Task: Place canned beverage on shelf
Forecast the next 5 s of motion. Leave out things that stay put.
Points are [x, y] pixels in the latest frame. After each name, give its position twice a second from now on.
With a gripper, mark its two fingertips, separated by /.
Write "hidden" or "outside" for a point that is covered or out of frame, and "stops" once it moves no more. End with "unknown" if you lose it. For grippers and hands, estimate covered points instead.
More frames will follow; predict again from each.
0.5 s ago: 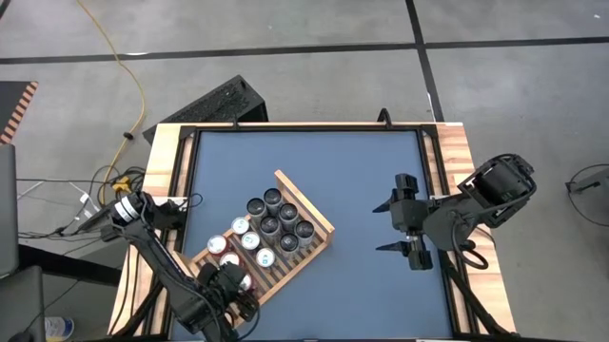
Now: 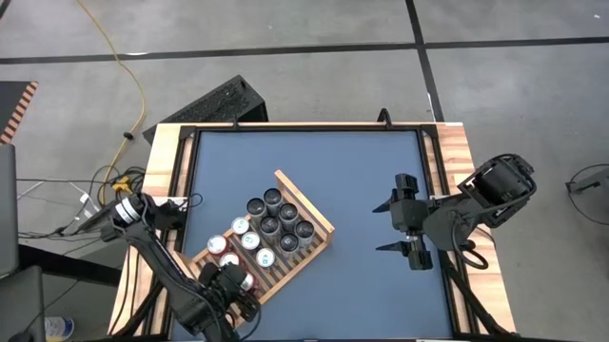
robot's left gripper: [240, 276]/[255, 288] [241, 279]/[256, 291] [241, 282]/[258, 297] [239, 280]/[257, 297] [231, 273]/[250, 292] [237, 275]/[256, 296] [257, 268]/[265, 300] [230, 247]/[228, 290] [241, 283]/[215, 323] [210, 239]/[180, 266] [202, 216]/[176, 239]
robot's right gripper: [379, 245]/[375, 214] [379, 245]/[375, 214] [379, 245]/[375, 214] [379, 245]/[375, 214] [379, 245]/[375, 213] [369, 249]/[362, 216] [384, 227]/[376, 192] [445, 189]/[433, 156] [445, 189]/[432, 161] [462, 170]/[449, 145] [461, 162]/[450, 143]

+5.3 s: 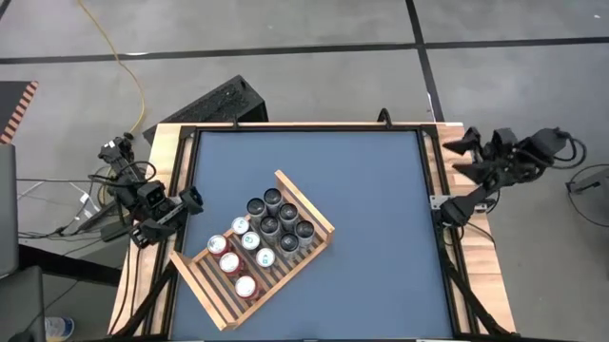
robot's left gripper: [202, 211]/[176, 231] [208, 207]/[187, 226] [213, 219]/[195, 243] [226, 218]/[216, 241] [216, 251]/[195, 273] [211, 261]/[188, 281] stops
robot's right gripper: [453, 166]/[444, 147] [418, 196]/[413, 177] [405, 230]/[394, 208] [392, 234]/[385, 212] stops

